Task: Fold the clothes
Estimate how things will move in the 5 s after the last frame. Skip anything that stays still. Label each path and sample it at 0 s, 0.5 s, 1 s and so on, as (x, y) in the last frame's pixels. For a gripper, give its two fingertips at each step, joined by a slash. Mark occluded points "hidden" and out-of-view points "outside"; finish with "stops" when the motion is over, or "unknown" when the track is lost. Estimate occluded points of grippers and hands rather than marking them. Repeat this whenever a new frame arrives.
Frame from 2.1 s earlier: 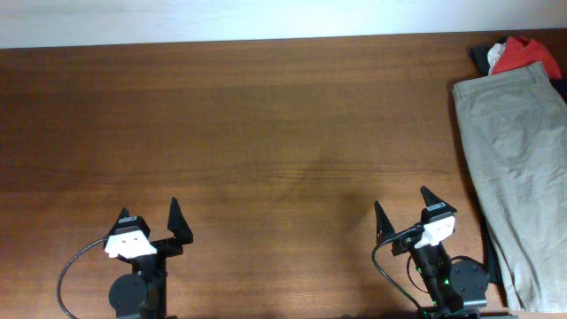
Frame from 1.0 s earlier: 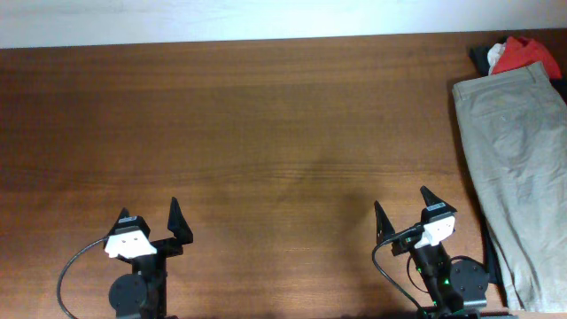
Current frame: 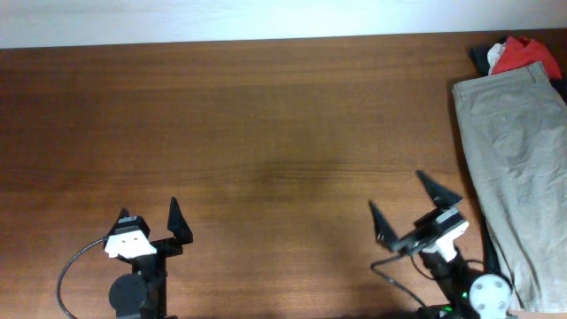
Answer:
khaki shorts: (524, 182) (524, 182) (524, 182) (524, 182) (524, 182) (503, 164) (355, 146) (261, 142) stops
robot's right gripper: (373, 197)/(419, 169) (412, 77)/(462, 66) (436, 96)/(477, 88) (454, 115)/(481, 109) (469, 111)/(469, 111) (460, 45)/(460, 45) (224, 78)/(224, 78) (252, 87)/(289, 77) (353, 128)/(391, 133) (352, 142)/(378, 146) (365, 139)/(365, 139)

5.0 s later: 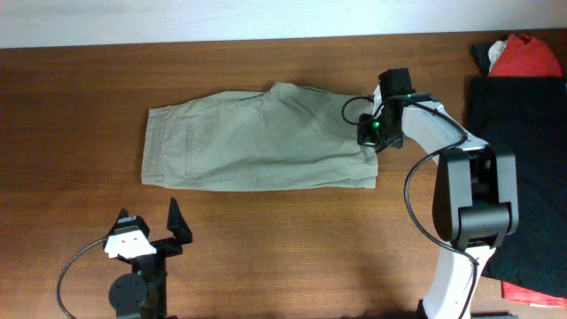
khaki shorts: (262, 141) (270, 140) (270, 140) (270, 140) (270, 140) (270, 140) (244, 138) (199, 135) (218, 135) (229, 137) (232, 136)
robot's left gripper: (127, 209)/(173, 199) (127, 209)/(173, 199) (126, 210)/(172, 199) (137, 183)/(185, 182) (136, 109)/(178, 105) (153, 147)/(183, 137) (174, 146)/(174, 146) (110, 113)/(110, 113) (191, 77)/(191, 77) (250, 106)/(250, 106) (253, 118)/(275, 118)
robot's right gripper: (365, 139)/(365, 139) (361, 133)/(397, 140) (426, 115)/(458, 135) (431, 114)/(463, 135) stops

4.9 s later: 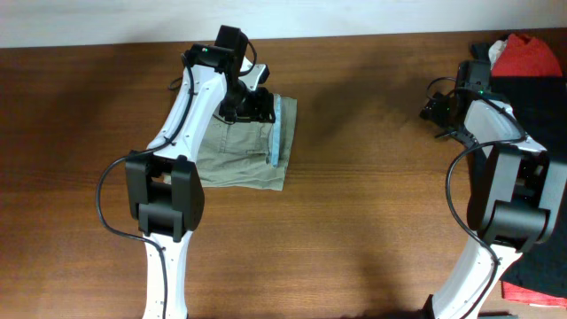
khaki shorts: (232, 136) (232, 136) (232, 136) (234, 136) (237, 135) (237, 135) (252, 144) (252, 144) (252, 144) (132, 136) (113, 114)
robot's left gripper: (253, 117)/(275, 117) (257, 152)/(261, 152) (287, 139)/(288, 139) (268, 106)/(273, 106) (269, 111)/(283, 112) (268, 163)/(272, 164) (274, 147)/(301, 151) (171, 128)/(204, 119) (202, 141)/(215, 136) (124, 129)/(124, 129) (74, 168)/(74, 167)

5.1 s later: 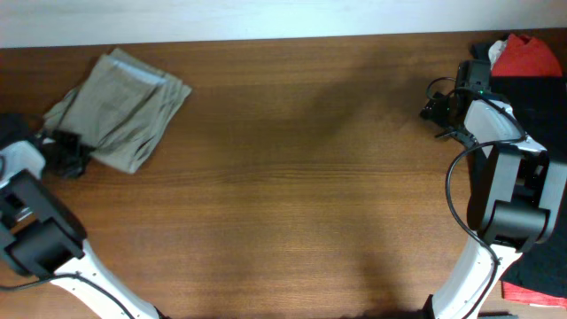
khaki shorts: (120, 110) (62, 141) (64, 108) (67, 94) stops
robot's left gripper: (90, 155)/(90, 154) (16, 202)/(15, 199) (64, 150)/(64, 146) (56, 138)/(57, 133) (62, 136)/(67, 118) (43, 146)/(56, 112) (110, 95)/(142, 68) stops
robot's right gripper: (431, 114)/(463, 135) (431, 114)/(463, 135) (431, 114)/(463, 135) (431, 114)/(463, 135) (431, 114)/(463, 135) (431, 115)/(463, 135) (403, 108)/(430, 132) (406, 143)/(451, 159) (407, 164)/(452, 177) (393, 194)/(435, 192) (391, 197)/(435, 192)

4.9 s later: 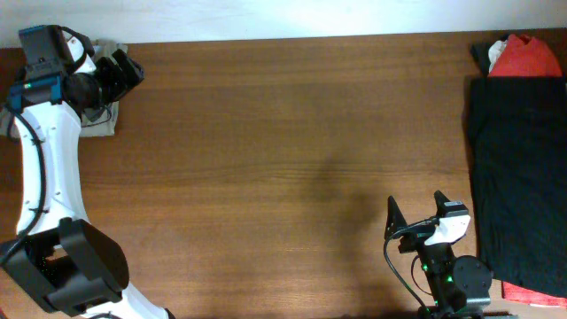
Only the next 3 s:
robot's left gripper: (111, 96)/(142, 69) (111, 96)/(142, 68) (111, 96)/(142, 69) (117, 114)/(149, 86) (141, 172)/(181, 157) (140, 207)/(180, 197) (143, 203)/(190, 201)

